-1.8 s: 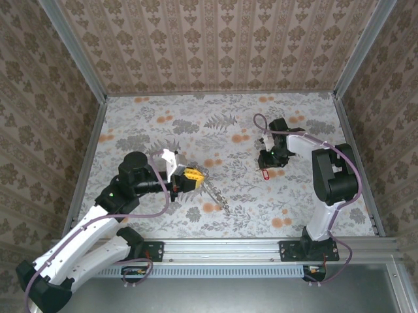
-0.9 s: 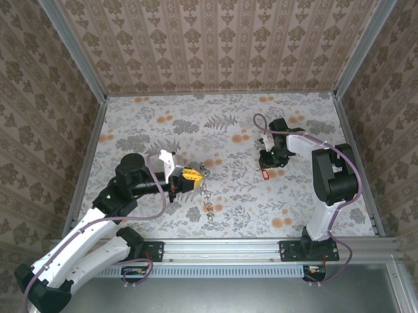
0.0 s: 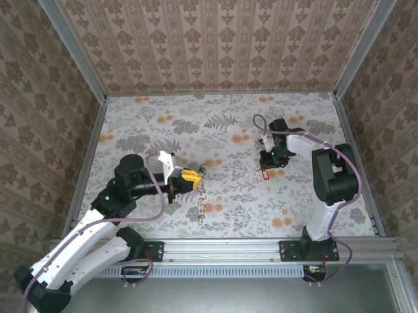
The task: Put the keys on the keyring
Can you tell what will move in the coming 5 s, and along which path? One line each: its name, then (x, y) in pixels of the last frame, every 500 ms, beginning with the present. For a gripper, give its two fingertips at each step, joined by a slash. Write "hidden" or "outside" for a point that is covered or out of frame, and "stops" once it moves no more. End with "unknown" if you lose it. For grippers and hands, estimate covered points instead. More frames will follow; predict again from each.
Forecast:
large metal keyring with small rings: (201, 194) (202, 194) (204, 194) (213, 203) (214, 202) (210, 203) (207, 204) (207, 204) (207, 204) (208, 204) (211, 203)
key with red tag: (264, 173) (263, 168) (227, 176) (214, 186) stops
robot's left gripper: (201, 178)/(201, 178) (201, 179)/(201, 179) (201, 178)/(201, 178) (204, 188)/(204, 188) stops
robot's right gripper: (263, 167)/(265, 167) (259, 163)/(259, 163) (226, 169)/(226, 168) (214, 183)/(214, 182) (213, 183)/(213, 182) stops

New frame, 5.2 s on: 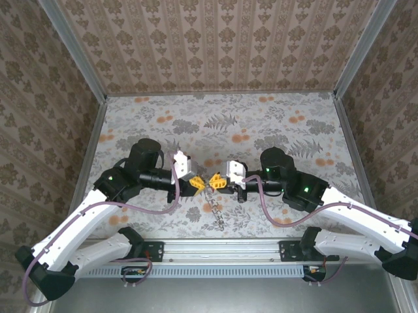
large metal keyring with small rings: (212, 203) (214, 202) (213, 202) (210, 202) (206, 201) (200, 202) (197, 203) (201, 204) (204, 206) (209, 206) (209, 204)
robot's right gripper: (210, 183)/(210, 183) (209, 183)/(209, 183) (208, 184)/(208, 184) (210, 189)/(210, 188) (211, 192)/(211, 188) (217, 189)/(219, 180) (208, 188)/(208, 178) (204, 190)/(205, 182) (205, 187)/(206, 178) (205, 186)/(206, 180) (206, 184)/(206, 183)

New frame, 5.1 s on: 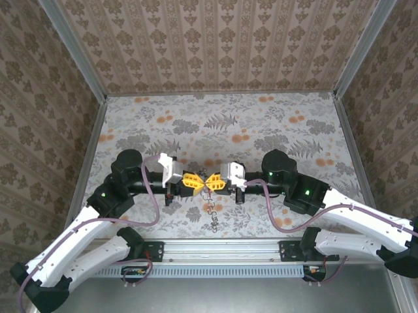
robot's left gripper: (204, 185)/(204, 185) (201, 173)/(202, 181) (201, 174)/(202, 182) (203, 176)/(204, 184) (204, 180)/(204, 180) (204, 185)/(204, 185) (202, 185)/(202, 185) (203, 181)/(203, 182) (202, 174)/(204, 182) (204, 175)/(205, 181) (206, 180)/(206, 180)

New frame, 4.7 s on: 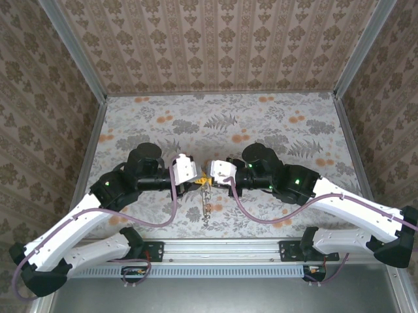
large metal keyring with small rings: (206, 198) (210, 202) (211, 205) (208, 201) (204, 196) (205, 198) (206, 201) stops
robot's left gripper: (206, 177)/(206, 180) (206, 182)/(206, 182) (207, 185)/(207, 185) (204, 167)/(206, 176) (205, 171)/(207, 179) (207, 176)/(208, 179) (203, 179)/(203, 179) stops

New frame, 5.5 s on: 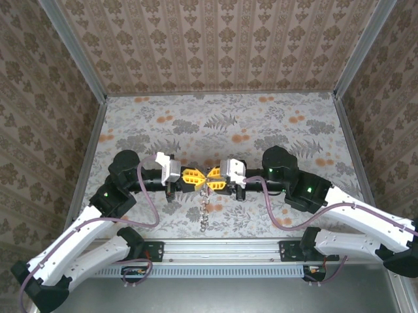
robot's left gripper: (205, 179)/(205, 179) (203, 173)/(204, 179) (204, 171)/(206, 178) (207, 174)/(209, 180) (209, 179)/(209, 179) (207, 177)/(207, 177) (207, 179)/(207, 179) (209, 173)/(210, 181) (208, 179)/(208, 179) (206, 182)/(206, 182) (207, 182)/(207, 182)
robot's right gripper: (207, 183)/(208, 177) (210, 176)/(210, 176) (212, 175)/(213, 175) (210, 178)/(211, 178) (211, 179)/(211, 179) (209, 181)/(209, 177) (210, 181)/(210, 180) (210, 178)/(210, 177) (211, 180)/(211, 179) (209, 185)/(209, 182) (209, 187)/(209, 183)

